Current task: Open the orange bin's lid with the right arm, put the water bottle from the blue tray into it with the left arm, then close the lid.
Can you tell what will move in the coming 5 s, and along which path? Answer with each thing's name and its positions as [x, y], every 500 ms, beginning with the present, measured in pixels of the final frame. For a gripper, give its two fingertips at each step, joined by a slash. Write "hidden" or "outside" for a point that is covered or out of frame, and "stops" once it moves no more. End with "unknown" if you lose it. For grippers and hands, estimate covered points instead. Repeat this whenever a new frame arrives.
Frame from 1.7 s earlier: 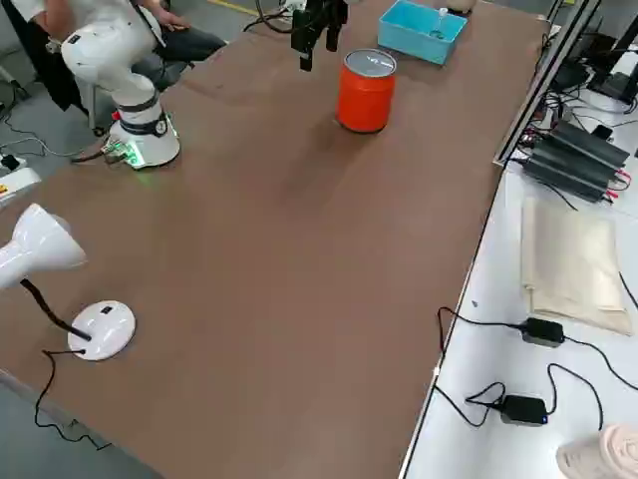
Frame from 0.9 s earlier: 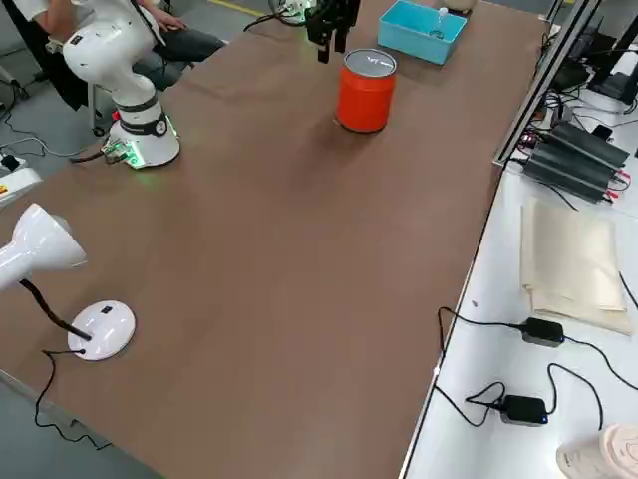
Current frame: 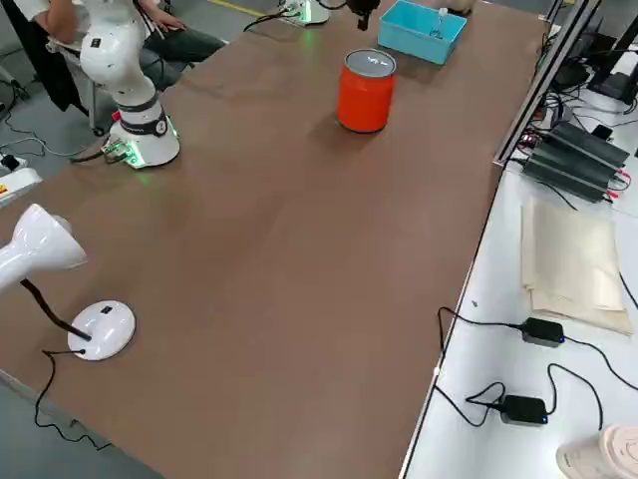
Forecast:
clear water bottle: [439, 28] [439, 28] [439, 28] [442, 22] [446, 16] hidden hidden hidden hidden hidden hidden
robot's left gripper: outside [450, 15]/[457, 7] [449, 25]/[453, 20] [451, 24]/[453, 21] outside outside outside outside outside outside outside
robot's right gripper: [364, 29]/[364, 29] [374, 33]/[375, 33] [383, 53]/[383, 53] [384, 61]/[384, 61] [384, 61]/[384, 61] [385, 62]/[385, 62] [385, 62]/[385, 62] [385, 61]/[385, 61] [386, 47]/[386, 47] [379, 45]/[379, 45] [378, 47]/[378, 47]

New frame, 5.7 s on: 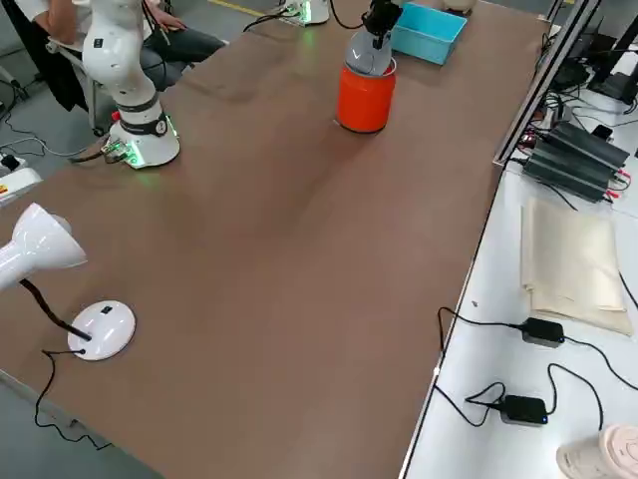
robot's left gripper: [394, 18]/[393, 15] [394, 37]/[393, 34] [395, 35]/[393, 29] outside outside outside outside outside outside stops
robot's right gripper: [378, 48]/[378, 47] [378, 47]/[379, 47] [379, 47]/[380, 47] [379, 44]/[380, 44] [376, 49]/[376, 49] [378, 60]/[378, 60] [378, 62]/[379, 62] [379, 62]/[379, 62] [380, 57]/[380, 57] [381, 56]/[381, 56] [363, 61]/[370, 57]

